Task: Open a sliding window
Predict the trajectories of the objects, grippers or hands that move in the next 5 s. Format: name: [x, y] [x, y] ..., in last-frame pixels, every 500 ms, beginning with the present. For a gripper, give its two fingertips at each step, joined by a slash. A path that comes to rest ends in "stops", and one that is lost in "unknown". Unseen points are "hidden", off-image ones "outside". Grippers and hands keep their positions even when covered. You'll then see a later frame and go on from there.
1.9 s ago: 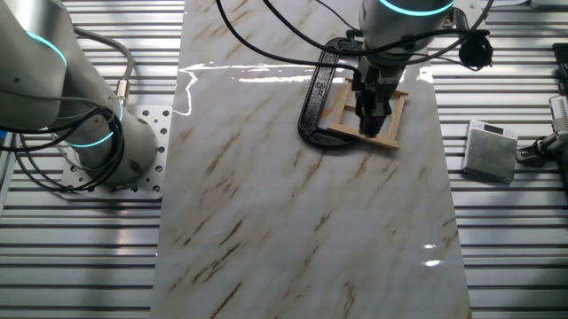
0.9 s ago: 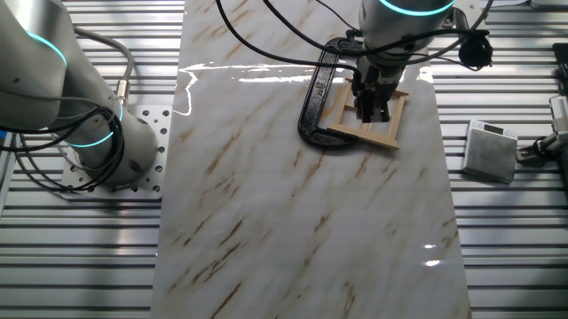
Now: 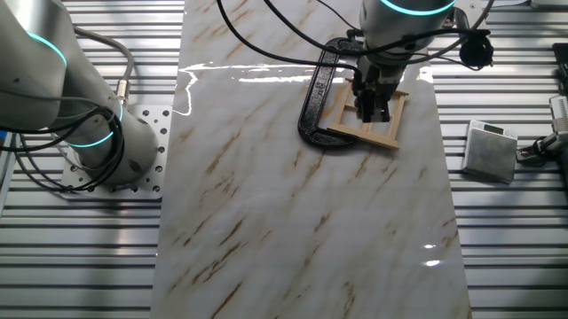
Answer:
gripper: [361, 116]/[361, 116] [361, 116]/[361, 116] [360, 116]/[360, 116] [355, 117]/[355, 117] [355, 117]/[355, 117] [355, 117]/[355, 117] [355, 117]/[355, 117] [354, 117]/[354, 117] [355, 117]/[355, 117] [367, 112]/[367, 112] [384, 98]/[384, 98]

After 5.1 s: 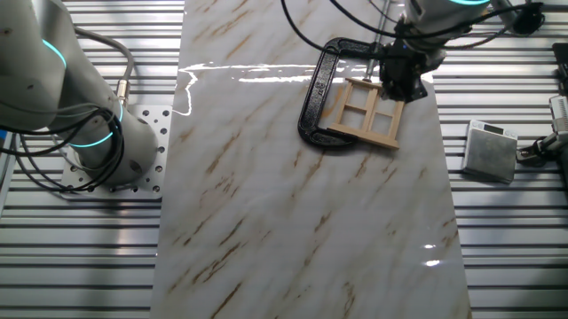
gripper: [383, 100]/[383, 100] [386, 92]/[386, 92] [385, 93]/[385, 93] [385, 93]/[385, 93] [385, 93]/[385, 93] [381, 90]/[381, 90] [383, 86]/[383, 86] stops

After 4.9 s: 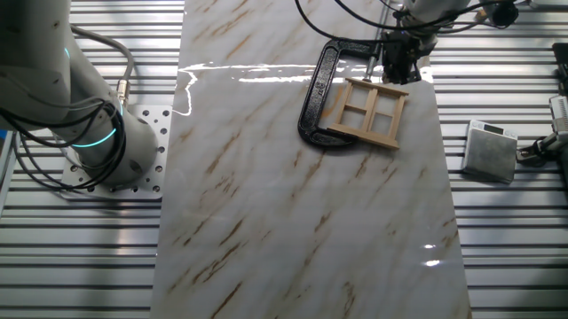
gripper: [386, 83]/[386, 83] [385, 82]/[385, 82] [385, 82]/[385, 82] [385, 82]/[385, 82] [385, 82]/[385, 82] [386, 83]/[386, 83] [386, 98]/[386, 98] [387, 108]/[387, 108] [388, 103]/[386, 116] stops

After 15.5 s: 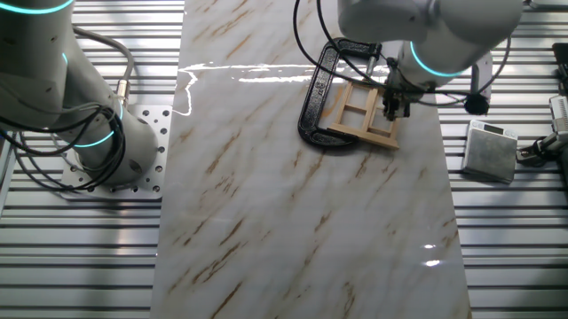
gripper: [388, 94]/[386, 111] [389, 93]/[387, 110] [389, 90]/[387, 115] [388, 93]/[387, 118] [387, 101]/[386, 125] [386, 104]/[386, 128] stops

